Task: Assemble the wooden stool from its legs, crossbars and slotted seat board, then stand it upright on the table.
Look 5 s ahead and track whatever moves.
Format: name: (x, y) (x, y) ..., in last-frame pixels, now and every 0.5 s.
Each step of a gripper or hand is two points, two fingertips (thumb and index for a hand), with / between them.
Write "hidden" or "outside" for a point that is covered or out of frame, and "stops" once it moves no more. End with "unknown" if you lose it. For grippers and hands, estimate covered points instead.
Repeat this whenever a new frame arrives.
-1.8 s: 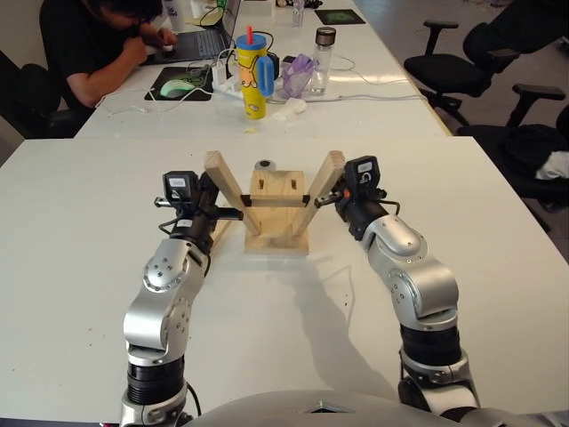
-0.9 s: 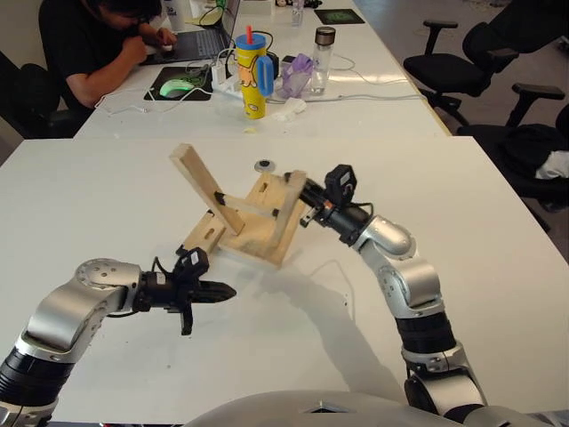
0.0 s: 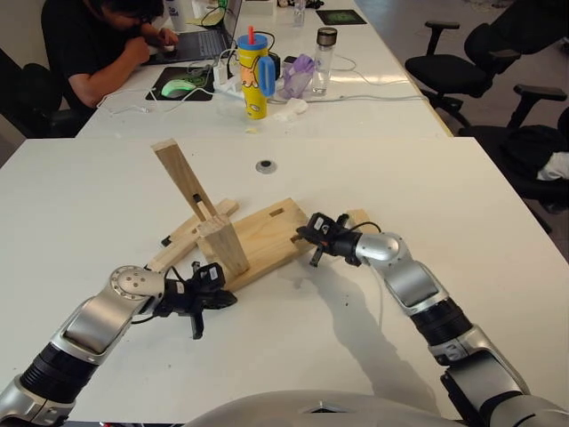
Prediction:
wooden seat board with two attached legs: (243, 233) (269, 226) (281, 225) (291, 224) stops
wooden crossbar with black ends: (183, 228) (181, 222) (181, 222) (181, 222) (182, 222) (183, 222) (185, 215) (192, 179) (223, 164) (268, 176) (295, 188)
left gripper: (235, 297)/(237, 300) (235, 248)/(238, 251) (220, 213)/(225, 216) (198, 191)/(205, 195) (155, 216)/(168, 227) (166, 230)/(174, 239) (173, 216)/(184, 225) (178, 187)/(194, 196) (207, 174)/(225, 185) (251, 185)/(267, 198) (250, 186)/(268, 199)
right gripper: (296, 231)/(299, 228) (297, 263)/(299, 260) (289, 231)/(291, 228) (288, 208)/(291, 204) (309, 217)/(312, 214) (302, 219)/(304, 215) (298, 217)/(301, 214) (290, 195)/(294, 192) (286, 164)/(291, 160) (286, 137)/(295, 134) (305, 149)/(318, 147)
human hand on the left: (142, 38)/(146, 43) (155, 47)/(161, 52) (142, 37)/(148, 39) (129, 28)/(135, 28) (116, 25)/(131, 25) (121, 30)/(134, 28) (130, 32)/(138, 31) (130, 33)/(137, 32) (131, 33)/(136, 33) stops

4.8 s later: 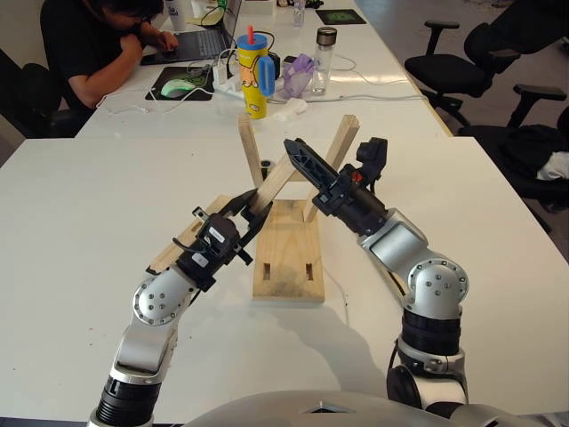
wooden crossbar with black ends: (275, 181) (326, 198) (378, 215) (399, 223) (399, 226) (396, 229) (389, 229) (383, 223) stops
left gripper: (257, 189)/(272, 202) (241, 183)/(261, 194) (224, 177)/(250, 186) (222, 175)/(249, 185) (227, 176)/(253, 186) (229, 176)/(255, 186) (232, 176)/(257, 187) (235, 178)/(260, 189) (237, 182)/(263, 193) stops
right gripper: (284, 141)/(298, 139) (336, 162)/(349, 160) (388, 184)/(399, 180) (409, 195)/(420, 192) (408, 199)/(419, 196) (403, 204)/(413, 201) (394, 206)/(403, 203) (394, 164)/(406, 161) (402, 105)/(419, 102) (379, 148)/(394, 146) (382, 138)/(399, 134)
human hand on the left: (131, 36)/(136, 37) (131, 36)/(136, 38) (131, 36)/(136, 38) (136, 36)/(141, 39) (145, 39)/(150, 42) (152, 41)/(158, 45) (152, 40)/(157, 44) (149, 39)/(154, 42) (147, 39)/(152, 42) (146, 39)/(151, 41) (142, 34)/(147, 35)
human hand on the right: (166, 44)/(173, 49) (166, 44)/(173, 49) (165, 44)/(172, 50) (165, 44)/(172, 49) (165, 44)/(172, 49) (164, 44)/(172, 49) (163, 44)/(171, 49) (157, 40)/(164, 46) (147, 32)/(152, 39) (146, 31)/(151, 38) (141, 28)/(146, 34)

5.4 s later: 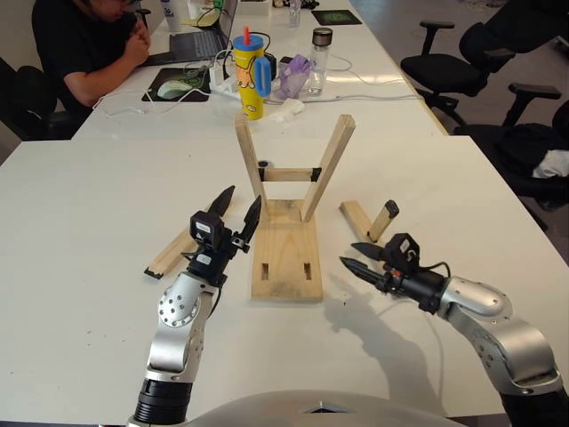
wooden seat board with two attached legs: (291, 224) (291, 224) (291, 224) (291, 224) (291, 224) (291, 224) (291, 224) (291, 224) (291, 224) (289, 217) (287, 205)
wooden crossbar with black ends: (383, 222) (383, 222) (381, 222) (449, 138) (427, 126) (386, 149) (368, 174) (356, 191) (288, 183) (251, 167) (259, 168)
wooden leg with slot: (377, 248) (377, 248) (371, 245) (402, 153) (361, 149) (321, 183) (310, 215) (303, 231) (242, 217) (207, 196) (216, 194)
left gripper: (235, 185)/(260, 195) (239, 187)/(265, 197) (237, 189)/(262, 199) (243, 177)/(266, 187) (255, 153)/(272, 160) (267, 157)/(286, 164) (271, 178)/(293, 188) (265, 194)/(287, 206) (209, 189)/(227, 198) (180, 172)/(194, 182) (197, 170)/(208, 183)
right gripper: (340, 257)/(350, 245) (362, 259)/(379, 248) (363, 252)/(382, 243) (390, 164)/(413, 166) (359, 171)/(377, 166) (328, 210)/(341, 196) (320, 238)/(329, 221) (319, 251)/(320, 234) (311, 276)/(313, 247) (305, 287)/(311, 251) (311, 271)/(318, 238)
human hand on the left: (138, 33)/(143, 31) (138, 34)/(143, 32) (131, 32)/(136, 28) (123, 28)/(129, 23) (119, 32)/(125, 31) (117, 31)/(124, 28) (117, 29)/(123, 25) (118, 30)/(124, 26) (122, 32)/(129, 28) (125, 37)/(131, 36) (135, 34)/(141, 36)
human hand on the right: (138, 27)/(142, 32) (138, 23)/(142, 28) (129, 22)/(133, 18) (121, 22)/(126, 15) (116, 23)/(119, 16) (115, 23)/(119, 17) (116, 23)/(120, 17) (117, 24)/(121, 18) (120, 27)/(126, 22) (122, 31)/(129, 28) (130, 27)/(129, 24)

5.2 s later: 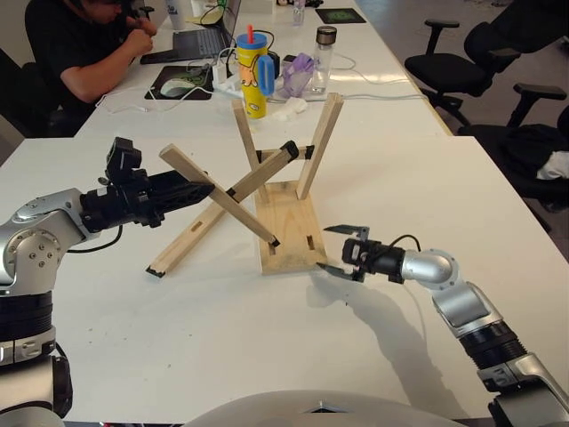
wooden crossbar with black ends: (262, 173) (279, 192) (294, 211) (299, 221) (298, 222) (293, 222) (296, 222) (295, 222) (282, 223) (274, 223) (274, 223)
wooden leg with slot: (220, 196) (235, 205) (248, 213) (253, 221) (252, 222) (246, 221) (250, 220) (249, 219) (234, 218) (226, 217) (226, 217)
wooden leg with slot: (189, 236) (189, 236) (189, 236) (189, 236) (189, 236) (188, 235) (191, 233) (187, 208) hidden (406, 102) (390, 172)
left gripper: (204, 173)/(215, 187) (220, 180)/(233, 202) (236, 191)/(249, 217) (232, 206)/(246, 228) (173, 200)/(194, 218) (169, 248)/(188, 255) (171, 246)/(189, 252) (169, 222)/(186, 228) (156, 73)/(171, 78) (262, 99)/(283, 110) (327, 211)/(345, 231)
right gripper: (316, 262)/(324, 230) (298, 270)/(309, 240) (284, 277)/(297, 249) (282, 276)/(296, 249) (279, 274)/(293, 247) (267, 269)/(284, 244) (281, 275)/(299, 251) (312, 279)/(329, 254) (295, 284)/(311, 259) (329, 268)/(334, 243) (394, 209)/(386, 206)
human hand on the left: (141, 30)/(148, 34) (149, 42)/(155, 47) (154, 51)/(161, 57) (152, 51)/(159, 56) (150, 51)/(156, 56) (148, 51)/(155, 56) (153, 50)/(159, 55) (153, 50)/(159, 55) (151, 51)/(157, 56) stops
human hand on the right: (135, 23)/(129, 19) (155, 30)/(157, 30) (170, 36)/(177, 40) (163, 44)/(171, 48) (162, 46)/(170, 50) (161, 46)/(169, 50) (166, 45)/(174, 49) (165, 45)/(173, 49) stops

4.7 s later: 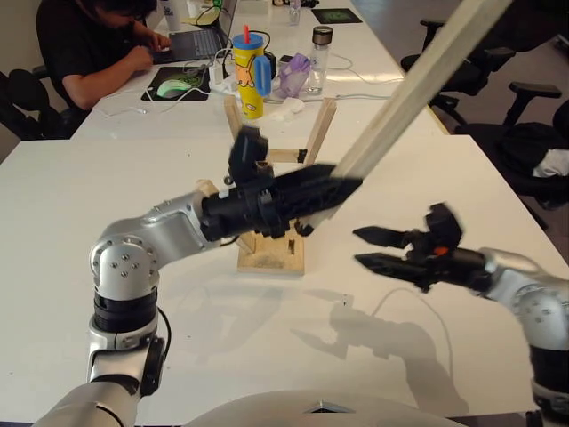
wooden crossbar with black ends: (273, 223) (275, 223) (275, 223) (275, 223) (275, 223) (275, 223) (275, 223) (275, 223) (273, 223) (267, 220) (258, 214)
wooden leg with slot: (226, 217) (226, 217) (226, 217) (226, 217) (226, 217) (226, 217) (226, 217) (226, 217) (224, 217) (220, 213) (211, 206)
wooden leg with slot: (406, 102) (382, 199) (370, 216) (366, 234) (365, 232) (372, 220) (359, 206) (340, 207) (331, 212) (319, 213) (303, 210)
left gripper: (338, 165)/(363, 181) (322, 229)/(338, 250) (316, 241)/(330, 262) (313, 254)/(325, 276) (312, 250)/(325, 273) (293, 256)/(307, 282) (279, 260)/(293, 286) (278, 261)/(292, 286) (279, 260)/(293, 286) (281, 259)/(295, 284) (275, 246)/(291, 272)
right gripper: (354, 257)/(353, 231) (412, 192)/(399, 197) (433, 185)/(409, 196) (413, 204)/(388, 201) (397, 201)/(380, 196) (391, 196)/(387, 189) (367, 191)/(370, 178) (345, 194)/(348, 180) (330, 207)/(332, 187) (313, 212)/(315, 190) (295, 208)/(299, 186)

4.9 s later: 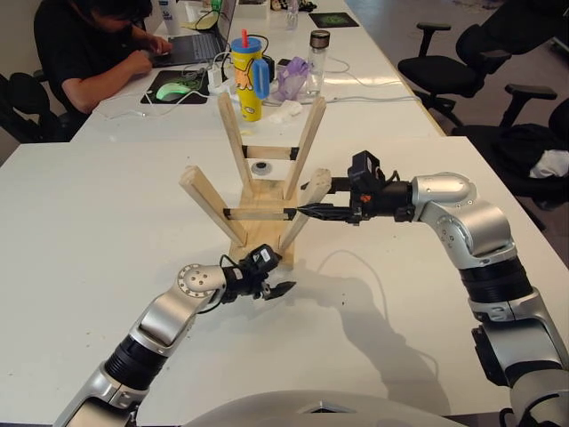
wooden seat board with two attached legs: (268, 197) (264, 194) (262, 195) (262, 194) (263, 192) (263, 190) (264, 190) (264, 190) (266, 190) (270, 191) (279, 202)
wooden crossbar with black ends: (260, 214) (252, 211) (250, 211) (249, 209) (247, 205) (246, 204) (246, 204) (245, 204) (249, 203) stops
wooden leg with slot: (212, 206) (205, 202) (204, 202) (205, 199) (205, 193) (204, 191) (203, 191) (202, 191) (206, 189) (210, 190) (218, 202)
wooden leg with slot: (305, 211) (297, 207) (294, 206) (292, 205) (290, 202) (288, 201) (289, 201) (288, 202) (291, 201) (289, 198) (271, 186)
left gripper: (283, 256)/(296, 282) (244, 208)/(269, 234) (246, 177)/(267, 205) (241, 188)/(262, 215) (231, 229)/(253, 246) (243, 231)/(256, 236) (246, 231)/(258, 235) (243, 230)/(253, 235) (246, 229)/(257, 232) (247, 227)/(257, 231) (237, 229)/(247, 235)
right gripper: (297, 208)/(300, 187) (287, 208)/(292, 185) (284, 208)/(289, 186) (282, 206)/(288, 184) (278, 202)/(285, 181) (292, 219)/(298, 197) (306, 160)/(318, 145) (281, 44)/(303, 39) (235, 128)/(255, 118) (231, 130)/(250, 124) (236, 161)/(250, 155)
human hand on the left: (145, 55)/(151, 61) (145, 54)/(151, 60) (131, 48)/(137, 53) (126, 53)/(132, 58) (115, 83)/(120, 89) (93, 101)/(99, 107) (93, 96)/(98, 103) (95, 97)/(98, 104) (104, 96)/(108, 101) (110, 88)/(115, 94) (109, 88)/(114, 94)
human hand on the right: (159, 49)/(168, 52) (159, 48)/(168, 52) (142, 42)/(152, 49) (133, 45)/(143, 52) (127, 62)/(135, 67) (86, 77)/(92, 85) (63, 88)/(68, 99) (84, 95)/(89, 104) outside (164, 18)/(173, 11) (166, 18)/(174, 13)

